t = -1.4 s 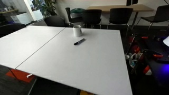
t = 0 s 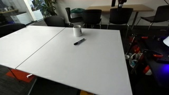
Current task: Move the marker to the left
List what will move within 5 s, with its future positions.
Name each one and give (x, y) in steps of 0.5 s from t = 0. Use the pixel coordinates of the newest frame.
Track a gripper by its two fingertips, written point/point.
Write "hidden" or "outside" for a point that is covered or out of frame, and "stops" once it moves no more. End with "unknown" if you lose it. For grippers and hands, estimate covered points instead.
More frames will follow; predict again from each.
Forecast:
gripper: (113, 7)/(119, 11) (100, 10)/(107, 15) (90, 17)/(97, 21) (86, 25)/(93, 30) (85, 29)/(91, 34) (83, 29)/(89, 34) (82, 31)/(88, 35) (80, 33)/(85, 38) (79, 36)/(85, 40) (78, 39)/(84, 43) (79, 41)/(82, 43)

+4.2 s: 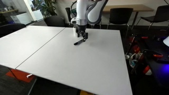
black marker: (79, 42) (79, 42) (79, 42) (77, 42) (70, 45) (60, 53) (59, 61) (60, 64) stops
gripper: (79, 37)/(84, 41) (79, 40)/(83, 43) (80, 42)/(81, 42) (78, 41)/(79, 42) (70, 44)/(71, 45) (61, 52)/(62, 53) (60, 61)/(61, 62) (60, 63)/(63, 65) (56, 60)/(62, 67) (55, 48)/(61, 57) (64, 37)/(67, 46)

